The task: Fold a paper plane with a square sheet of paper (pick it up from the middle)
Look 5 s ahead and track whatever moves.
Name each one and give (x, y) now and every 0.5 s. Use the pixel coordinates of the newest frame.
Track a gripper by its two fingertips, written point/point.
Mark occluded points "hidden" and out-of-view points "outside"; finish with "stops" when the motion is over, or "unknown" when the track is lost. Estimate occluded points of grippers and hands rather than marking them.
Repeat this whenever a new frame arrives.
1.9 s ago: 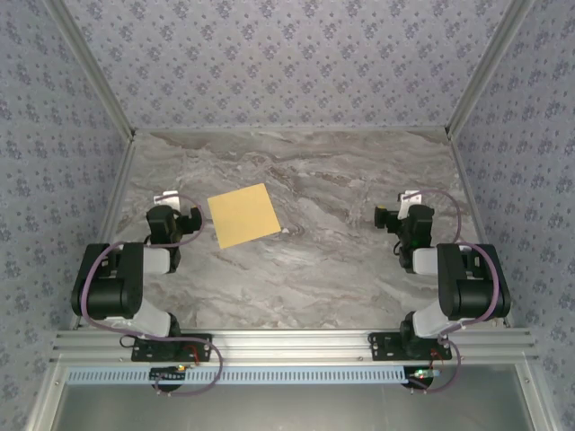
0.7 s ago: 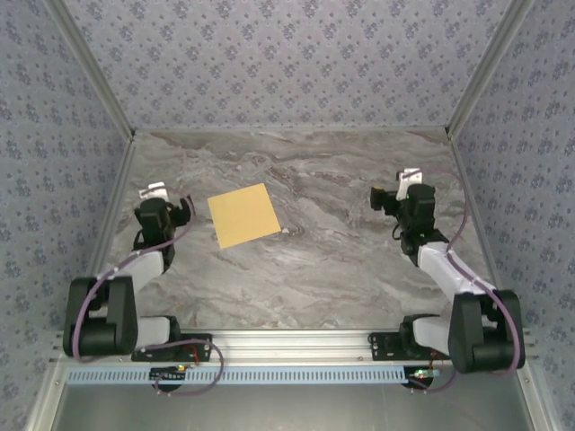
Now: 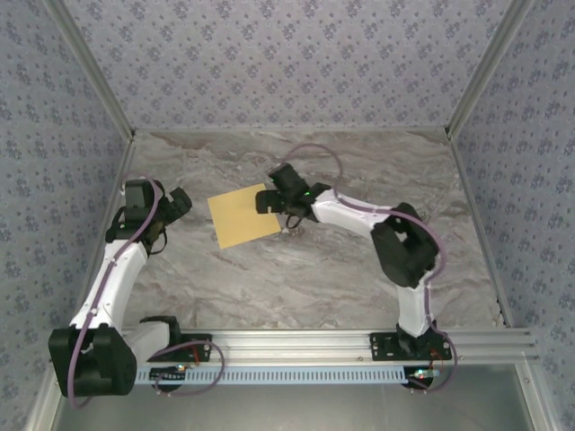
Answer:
yellow paper sheet: (243, 215) (256, 221) (269, 227) (294, 237) (308, 241) (312, 252) (315, 261) stops
robot's left gripper: (153, 217)/(180, 199) (155, 218)/(182, 200) (156, 218)/(183, 200) (160, 220)/(186, 201) (161, 222)/(187, 204) (163, 223)/(189, 204) (174, 226)/(199, 208) (178, 228)/(203, 210) stops
robot's right gripper: (263, 202)/(291, 201) (236, 210)/(256, 210) (245, 218)/(266, 216) (301, 246)/(323, 241) (287, 230)/(310, 228) (294, 237)/(318, 237) (301, 252)/(332, 252) (298, 260)/(329, 259) (304, 262)/(330, 262) (304, 260)/(332, 259) (301, 269)/(331, 268)

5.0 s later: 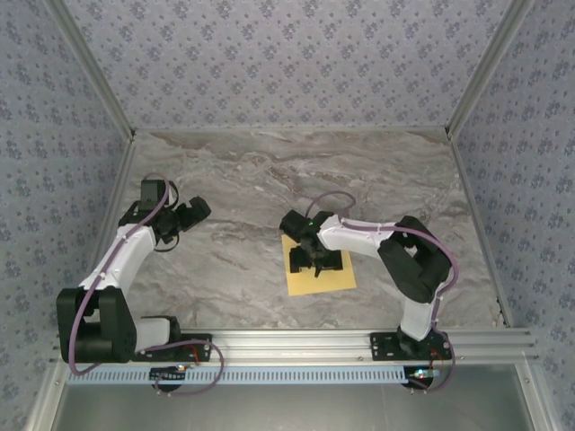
yellow paper sheet: (318, 261) (318, 261) (280, 237) (289, 243) (291, 244) (291, 244) (293, 244) (294, 243) (287, 240) stops
robot's left gripper: (180, 229)/(204, 211) (181, 229)/(205, 211) (205, 239)/(222, 218) (236, 242)/(253, 225) (273, 243)/(286, 236) (290, 243)/(292, 241) (304, 247)/(304, 247) (294, 236)/(294, 236) (273, 244)/(273, 244) (275, 245)/(277, 245) (248, 229)/(260, 222)
robot's right gripper: (301, 269)/(330, 268) (308, 268)/(326, 268) (282, 243)/(286, 245) (299, 252)/(313, 256) (299, 250)/(314, 254) (300, 248)/(315, 252) (335, 238)/(350, 245) (337, 243)/(352, 250) (299, 241)/(314, 245) (294, 242)/(307, 244) (297, 244)/(309, 246)

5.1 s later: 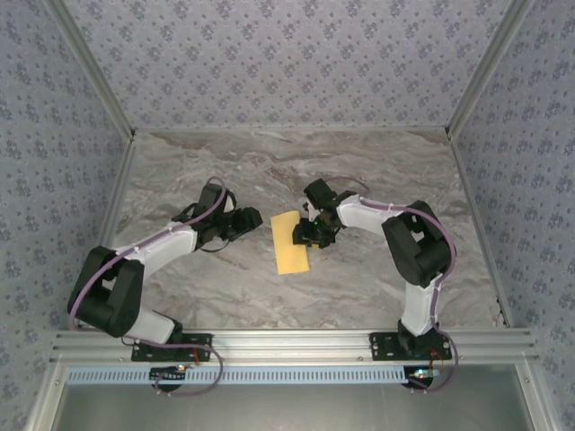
robot's left gripper: (248, 228)/(260, 221) (258, 230)/(266, 225) (271, 230)/(276, 228) (274, 232)/(277, 230) (267, 224)/(271, 222) (267, 223)/(270, 221) (270, 229)/(274, 228) (279, 233)/(281, 232) (281, 234)/(283, 233) stops
robot's right gripper: (296, 244)/(308, 246) (296, 245)/(309, 246) (295, 246)/(309, 247) (296, 246)/(310, 247) (297, 247)/(310, 248) (297, 248)/(310, 249) (297, 249)/(311, 249) (297, 249)/(311, 249) (297, 249)/(311, 249) (297, 249)/(311, 249) (304, 236)/(319, 237)

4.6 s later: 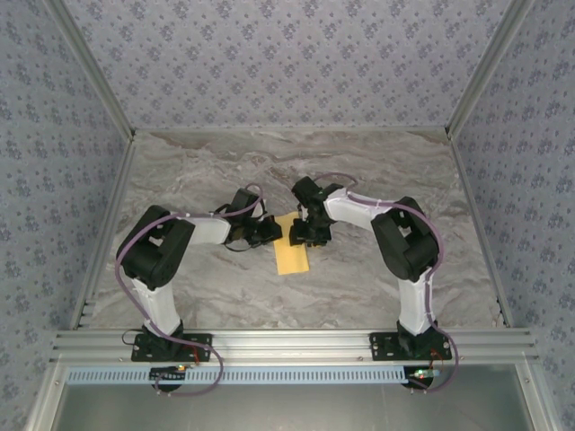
robot's right gripper: (295, 247)/(309, 247) (303, 231)/(313, 232) (291, 232)/(291, 232) (293, 236)/(293, 236) (313, 233)/(313, 233) (297, 229)/(297, 229) (298, 218)/(298, 218) (302, 215)/(302, 215) (296, 221)/(296, 221) (298, 243)/(298, 243) (310, 248)/(310, 248)

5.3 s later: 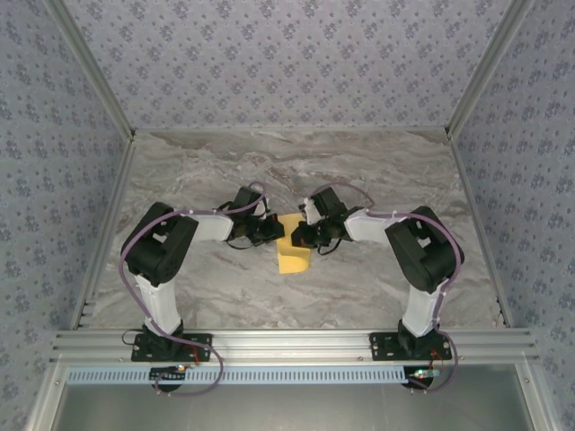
yellow paper sheet: (292, 243) (293, 242) (293, 243) (293, 243) (293, 243) (293, 243) (295, 244) (304, 248) (313, 252) stops
robot's left gripper: (282, 241)/(282, 240) (282, 241)/(282, 241) (282, 241)/(282, 241) (282, 241)/(282, 241) (283, 241)/(283, 240) (269, 236)/(278, 233) (254, 235)/(266, 230) (287, 251)/(292, 248) (313, 263)/(314, 263) (318, 269)/(318, 269) (316, 271)/(316, 271)
robot's right gripper: (292, 243)/(292, 243) (303, 262)/(303, 262) (306, 257)/(306, 257) (292, 254)/(292, 254) (308, 270)/(308, 270) (297, 224)/(297, 224) (296, 223)/(296, 223) (334, 246)/(334, 246) (326, 256)/(326, 256) stops

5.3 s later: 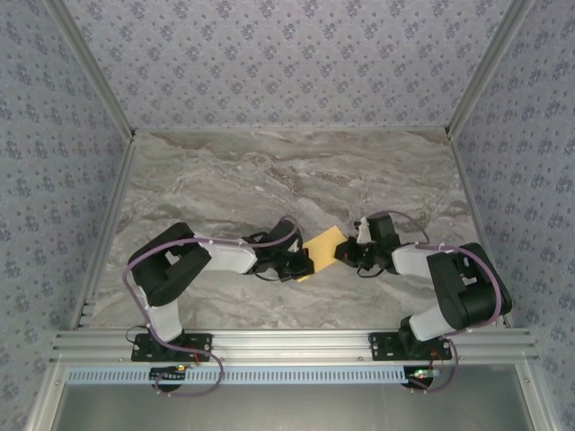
yellow paper sheet: (317, 254) (317, 255) (319, 255) (318, 255) (308, 256) (290, 257) stops
robot's left gripper: (311, 273)/(312, 273) (303, 277)/(304, 277) (297, 282)/(297, 282) (260, 246)/(272, 240) (218, 241)/(245, 228) (218, 251)/(245, 238) (238, 254)/(261, 239) (257, 274)/(278, 261) (267, 284)/(281, 275) (270, 281)/(283, 274) (273, 283)/(286, 276)
robot's right gripper: (334, 255)/(334, 255) (352, 247)/(352, 247) (354, 241)/(354, 241) (319, 238)/(328, 241) (298, 234)/(310, 234) (282, 242)/(293, 238) (296, 231)/(304, 231) stops

